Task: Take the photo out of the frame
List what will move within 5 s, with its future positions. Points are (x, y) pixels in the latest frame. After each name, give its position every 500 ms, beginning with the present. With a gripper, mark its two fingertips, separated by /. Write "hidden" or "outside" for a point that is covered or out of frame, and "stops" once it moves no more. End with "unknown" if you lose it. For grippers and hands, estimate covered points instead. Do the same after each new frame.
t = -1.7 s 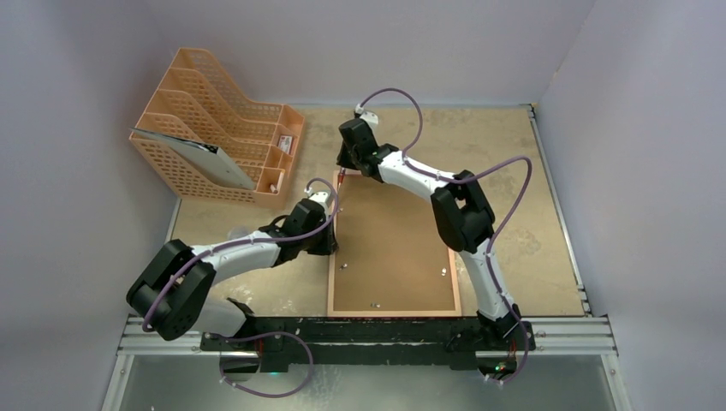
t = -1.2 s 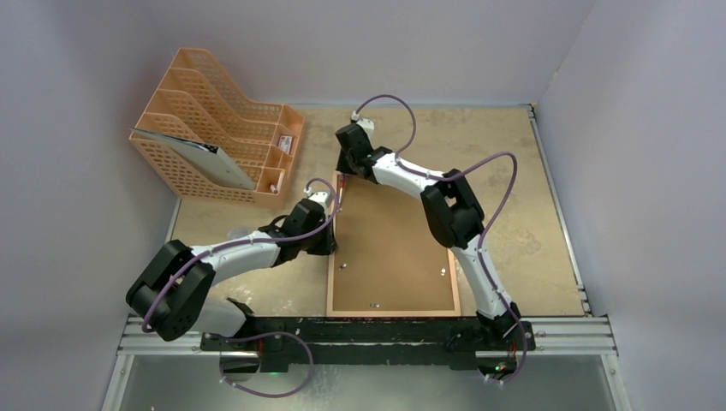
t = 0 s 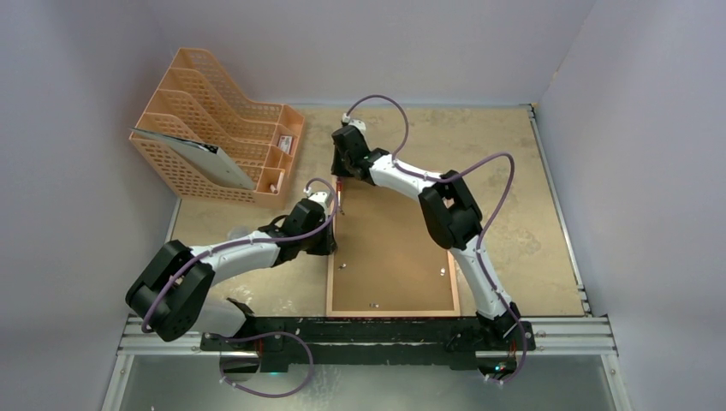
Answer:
red and blue screwdriver: (339, 185) (349, 178) (371, 174) (390, 173) (395, 169) (397, 171) (400, 169) (411, 170) (409, 173) (397, 187) (390, 197)
robot's left gripper: (330, 246)/(336, 247) (329, 246)/(335, 247) (328, 246)/(334, 247) (328, 246)/(334, 247) (328, 246)/(334, 247) (328, 246)/(334, 247) (328, 246)/(334, 247) (328, 246)/(334, 247) (328, 233)/(344, 235) (364, 222)/(380, 229) (378, 227)/(390, 233)
robot's right gripper: (334, 169)/(338, 170) (339, 169)/(343, 170) (376, 149)/(380, 150) (395, 157)/(399, 159) (404, 148)/(408, 151) (405, 148)/(408, 151) (409, 145)/(412, 148) (424, 152)/(427, 156) (414, 148)/(418, 151) (393, 163)/(397, 165) (377, 184)/(381, 185)

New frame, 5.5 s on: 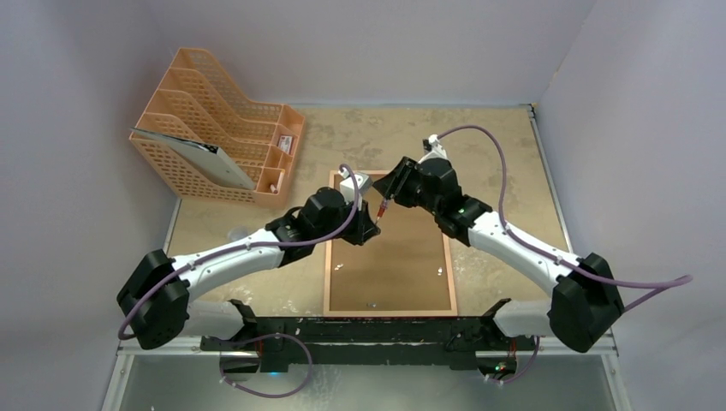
red and blue screwdriver: (383, 207) (389, 217) (387, 228) (387, 238) (387, 238) (387, 237) (386, 235) (389, 225) (397, 201) (417, 181) (427, 175)
robot's left gripper: (378, 229)/(379, 230) (373, 240)/(375, 241) (369, 247)/(369, 248) (366, 257)/(367, 258) (368, 256)/(368, 257) (368, 255)/(368, 257) (368, 253)/(368, 254) (365, 240)/(367, 252) (313, 216)/(335, 222) (314, 237)/(333, 240) (319, 239)/(335, 241)
robot's right gripper: (374, 184)/(385, 188) (387, 171)/(407, 167) (388, 207)/(399, 185) (391, 230)/(393, 203) (389, 235)/(388, 213) (388, 238)/(386, 218) (386, 236)/(385, 224) (385, 232)/(384, 227) (392, 201)/(395, 199) (414, 178)/(418, 178) (423, 173)/(427, 175)

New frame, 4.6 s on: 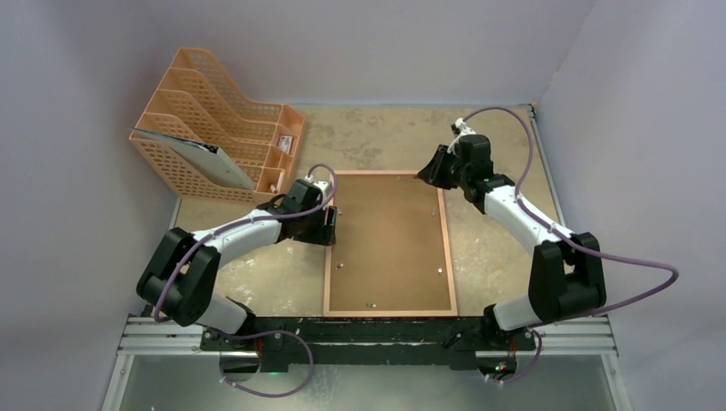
red and blue screwdriver: (423, 176) (427, 174) (425, 172) (422, 170) (419, 170) (414, 170) (409, 170) (411, 170) stops
robot's right gripper: (420, 175)/(424, 176) (422, 173)/(426, 174) (421, 169)/(425, 171) (418, 167)/(422, 169) (416, 168)/(420, 169) (412, 168)/(416, 169) (402, 169)/(406, 169) (409, 162)/(413, 162) (414, 164)/(419, 165) (412, 170)/(417, 171) (411, 174)/(416, 174)

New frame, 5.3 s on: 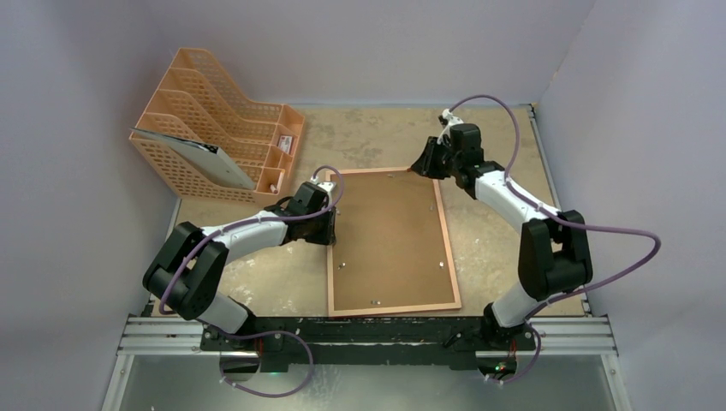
red and blue screwdriver: (416, 169) (417, 168) (416, 170) (415, 170) (413, 169) (429, 173) (458, 181) (469, 193) (482, 219) stops
robot's left gripper: (328, 239)/(335, 241) (328, 240)/(335, 241) (328, 240)/(335, 241) (328, 240)/(335, 241) (328, 240)/(335, 241) (330, 238)/(336, 239) (323, 235)/(338, 236) (315, 226)/(333, 228) (306, 225)/(331, 230) stops
robot's right gripper: (414, 168)/(418, 168) (415, 166)/(420, 167) (415, 169)/(419, 170) (413, 170)/(417, 171) (409, 168)/(413, 169) (421, 160)/(425, 161) (451, 179)/(456, 181) (467, 184)/(471, 187) (480, 211)/(483, 215) (479, 210)/(482, 214) (474, 213)/(478, 216)

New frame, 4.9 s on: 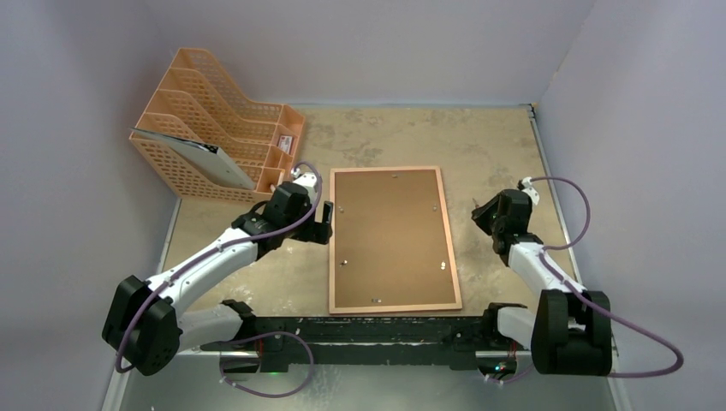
robot's left gripper: (301, 225)/(331, 232) (298, 228)/(328, 234) (296, 229)/(327, 235) (296, 229)/(326, 235) (294, 228)/(324, 233) (282, 220)/(317, 223) (267, 218)/(303, 217) (251, 219)/(288, 215) (247, 222)/(284, 217) stops
robot's right gripper: (476, 212)/(479, 215) (471, 215)/(475, 218) (466, 213)/(474, 218) (468, 214)/(478, 219) (467, 194)/(481, 201) (412, 204)/(426, 209) (355, 249)/(371, 252) (320, 265)/(333, 266) (325, 273)/(337, 274) stops

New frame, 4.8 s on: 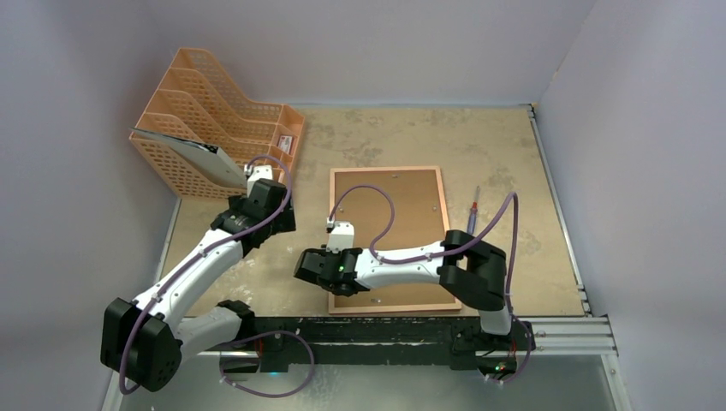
wooden picture frame: (390, 237) (388, 237) (388, 237) (389, 237) (387, 236) (385, 237) (383, 239) (383, 240) (381, 237) (379, 232) (377, 226)
robot's left gripper: (248, 224)/(284, 219) (249, 225)/(286, 220) (269, 226)/(303, 222) (295, 237)/(324, 231) (315, 237)/(339, 230) (328, 235)/(347, 229) (331, 231)/(341, 228) (332, 233)/(338, 230) (330, 226)/(336, 223) (328, 218)/(335, 215) (325, 210)/(332, 207)
robot's right gripper: (328, 272)/(335, 272) (329, 272)/(332, 272) (328, 273)/(331, 273) (330, 272)/(333, 272) (329, 270)/(332, 270) (327, 270)/(329, 270) (323, 269)/(324, 269) (319, 263)/(319, 263) (333, 264)/(345, 266) (341, 254)/(360, 254) (346, 256)/(370, 246)

